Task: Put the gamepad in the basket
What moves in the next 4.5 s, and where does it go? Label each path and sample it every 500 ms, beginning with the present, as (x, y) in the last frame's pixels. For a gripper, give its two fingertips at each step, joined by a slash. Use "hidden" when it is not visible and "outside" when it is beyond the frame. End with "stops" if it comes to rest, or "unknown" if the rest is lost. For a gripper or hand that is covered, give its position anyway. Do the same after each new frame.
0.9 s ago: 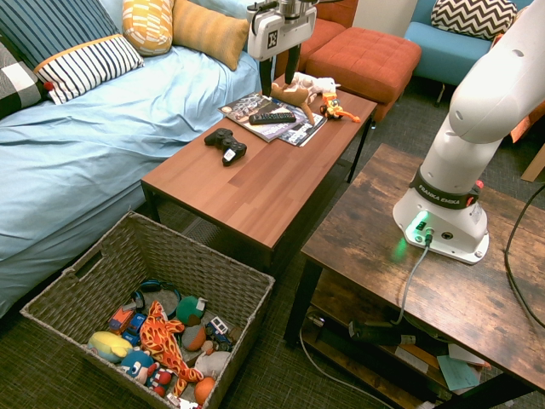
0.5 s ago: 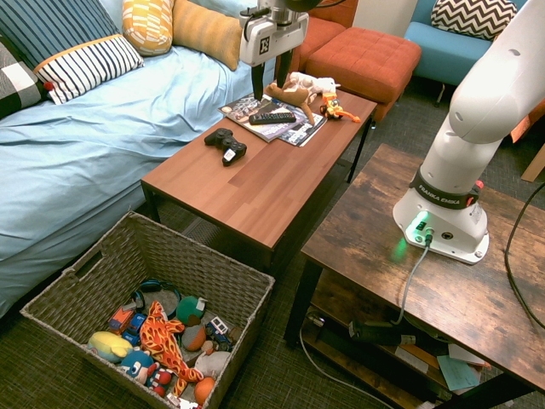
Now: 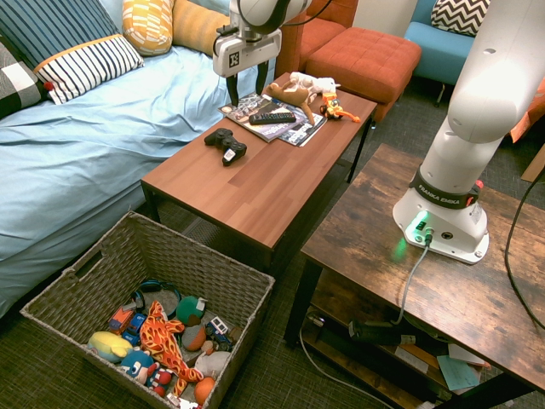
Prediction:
black gamepad: (226, 145) (226, 145) (226, 145) (226, 145) (223, 143) (219, 140) (215, 136) (201, 171) (183, 219) (165, 267)
robot gripper: (235, 107)/(259, 95) (221, 126)/(244, 115) (219, 137)/(242, 126) (219, 146)/(241, 136) (217, 149)/(238, 139) (213, 146)/(231, 137) (209, 143)/(225, 135) (194, 177)/(209, 168) (175, 225)/(190, 214) (155, 273)/(171, 259)

